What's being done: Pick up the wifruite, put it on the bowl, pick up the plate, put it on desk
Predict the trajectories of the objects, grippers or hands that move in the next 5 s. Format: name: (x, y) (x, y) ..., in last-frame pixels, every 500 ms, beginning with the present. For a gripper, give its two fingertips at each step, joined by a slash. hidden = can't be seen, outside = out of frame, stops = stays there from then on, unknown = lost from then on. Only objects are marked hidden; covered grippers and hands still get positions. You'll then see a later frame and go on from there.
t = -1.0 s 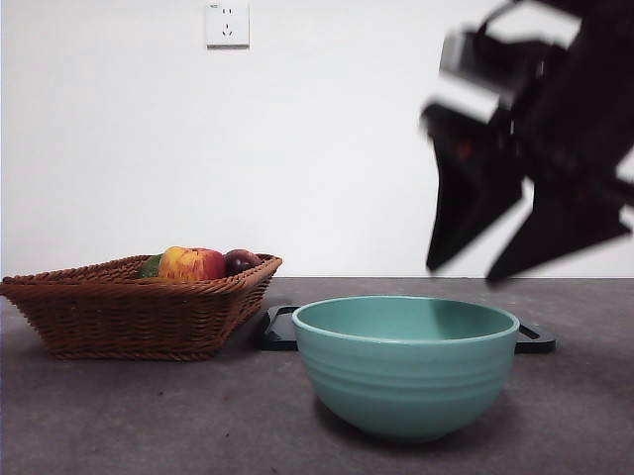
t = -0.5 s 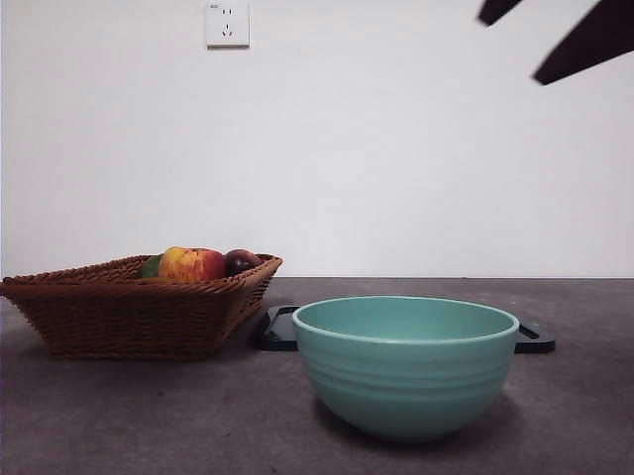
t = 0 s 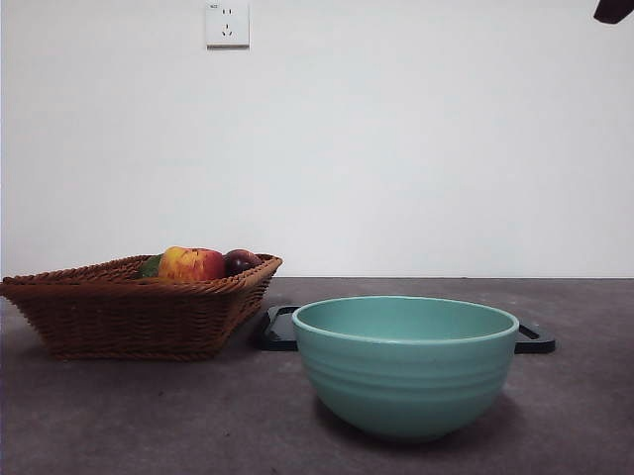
black robot gripper: (601, 20)/(632, 30) (607, 29)/(632, 38) (619, 47)/(632, 52) (619, 57)/(632, 61) (607, 50)/(632, 56) stops

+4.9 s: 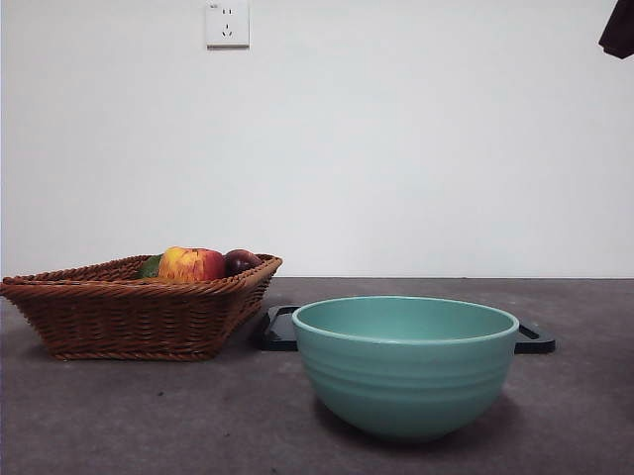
black robot gripper: (607, 50)/(632, 56) (607, 50)/(632, 56) (607, 49)/(632, 55) (597, 30)/(632, 38) outside outside outside outside outside outside outside

